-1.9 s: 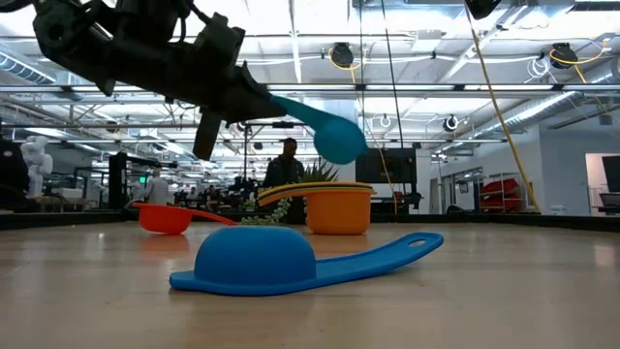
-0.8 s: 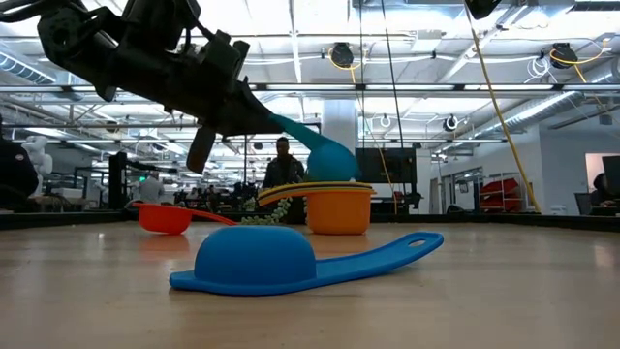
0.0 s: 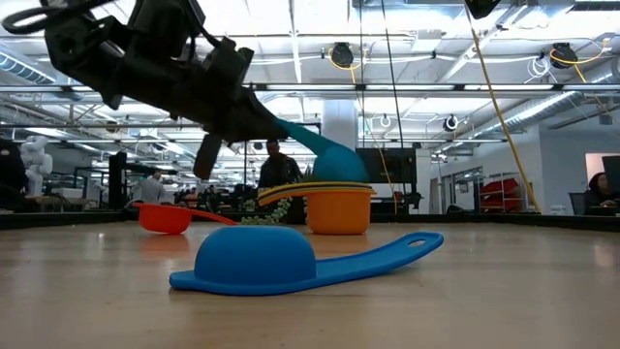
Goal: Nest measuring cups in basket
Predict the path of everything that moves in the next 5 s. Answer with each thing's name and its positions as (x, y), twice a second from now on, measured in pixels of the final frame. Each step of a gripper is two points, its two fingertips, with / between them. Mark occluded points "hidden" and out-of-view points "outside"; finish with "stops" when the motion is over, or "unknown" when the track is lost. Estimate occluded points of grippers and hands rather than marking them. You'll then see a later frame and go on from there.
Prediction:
teal measuring cup: (327, 158) (334, 165) (332, 169) (330, 172) (332, 195) stops
robot's left gripper: (291, 134)/(290, 135) (296, 144)/(295, 148) (296, 136)/(289, 163) (277, 131)/(271, 152) (264, 115)/(266, 115) (267, 134)/(271, 127) (287, 175)/(292, 178) (286, 193)/(292, 199) (288, 199)/(290, 201) (289, 197)/(292, 199) (264, 161)/(264, 159)

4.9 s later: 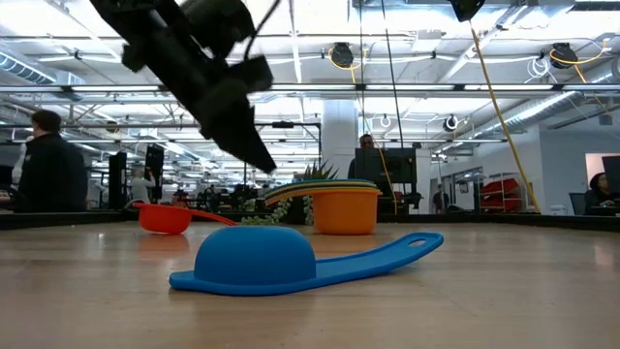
red measuring cup: (174, 218) (174, 218) (174, 218) (174, 218) (163, 213) (163, 212) (175, 216) (188, 220) stops
robot's left gripper: (273, 171)/(274, 169) (231, 163)/(232, 164) (224, 186)/(230, 194) (214, 214)/(226, 227) (214, 225)/(217, 231) (215, 190)/(215, 190) (185, 198)/(185, 199) (154, 203)/(152, 205) (160, 199)/(152, 211) (170, 205)/(157, 225) (181, 218)/(173, 236)

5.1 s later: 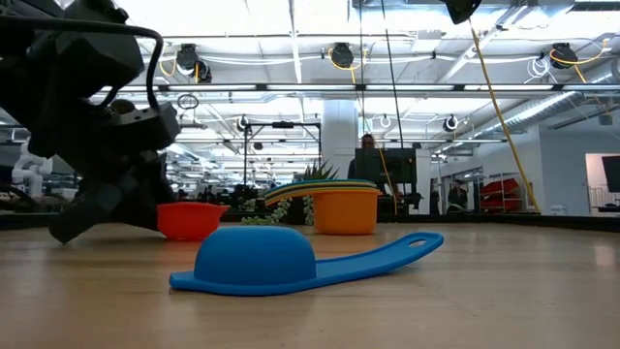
red measuring cup: (188, 221) (191, 221) (196, 221) (208, 221) (208, 221) (208, 221) (211, 213) (204, 178) (193, 126) (195, 91) (194, 84)
robot's left gripper: (182, 220)/(175, 234) (175, 232)/(173, 236) (159, 229)/(153, 233) (176, 198)/(168, 206) (183, 194)/(167, 217) (188, 215)/(175, 239) (188, 233)/(182, 243) (183, 223)/(183, 223) (182, 147)/(181, 147) (186, 121)/(186, 121) (185, 116)/(185, 116)
robot's right gripper: outside outside outside outside outside outside outside outside (341, 29)/(335, 32) (268, 51)/(278, 51) (238, 66)/(247, 68)

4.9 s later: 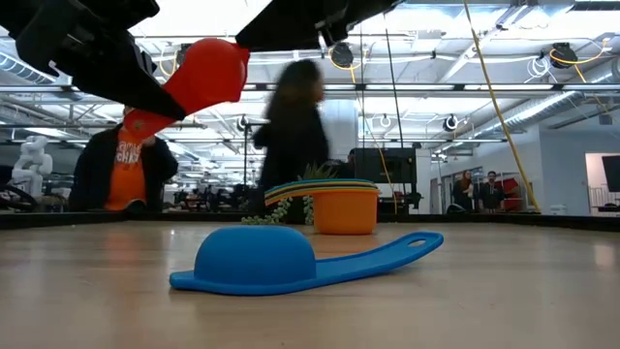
red measuring cup: (195, 84) (193, 83) (195, 87) (212, 89) (250, 67) (294, 26) (320, 1) hidden hidden hidden hidden
robot's left gripper: (185, 117)/(185, 117) (184, 116)/(184, 116) (185, 117)/(184, 116) (188, 113)/(180, 110) (195, 80)/(189, 77) (209, 9)/(209, 6) outside outside outside outside outside
robot's right gripper: (238, 62)/(247, 65) (235, 64)/(238, 66) (238, 69)/(238, 69) (253, 77)/(253, 77) (290, 55)/(290, 55) (349, 9)/(349, 9) outside outside outside outside outside

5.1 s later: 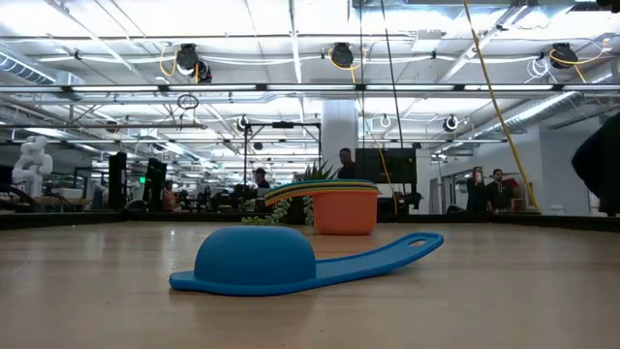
red measuring cup: hidden hidden hidden hidden hidden hidden (315, 62) (320, 92) (325, 118) (334, 129) (340, 142)
robot's left gripper: outside outside outside outside outside outside (265, 35)/(265, 35) (262, 75)/(262, 75) (281, 82)/(281, 83) (286, 101)/(286, 101) (296, 109)/(296, 109)
robot's right gripper: outside outside outside outside outside outside outside (415, 4)/(420, 3) (415, 11)/(420, 13) outside/(416, 8) outside/(416, 9)

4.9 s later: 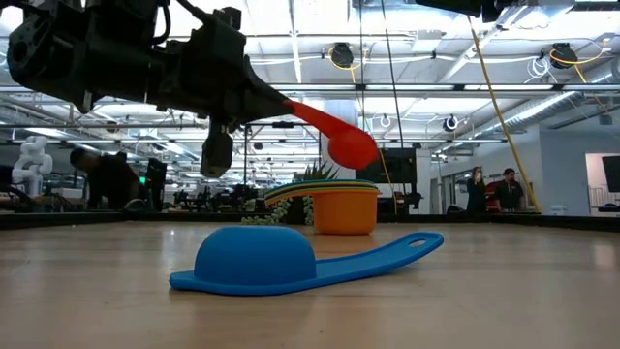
red measuring cup: (341, 139) (336, 154) (332, 165) (332, 171) (331, 177) (332, 189) stops
robot's left gripper: (295, 106)/(295, 107) (295, 127)/(295, 128) (289, 134)/(288, 143) (287, 136)/(284, 159) (278, 138)/(273, 160) (244, 128)/(235, 141) (244, 131)/(240, 130) (260, 154)/(264, 153) (275, 185)/(282, 188) (282, 196)/(289, 199) (285, 199)/(288, 200)
robot's right gripper: outside/(416, 9) (413, 1)/(416, 12) (414, 4)/(416, 15) (414, 5)/(416, 15) (414, 7)/(417, 17) (414, 6)/(417, 17) (415, 17)/(418, 30) (414, 18)/(418, 30) (414, 18)/(418, 31) (416, 27)/(419, 38) (418, 26)/(421, 38)

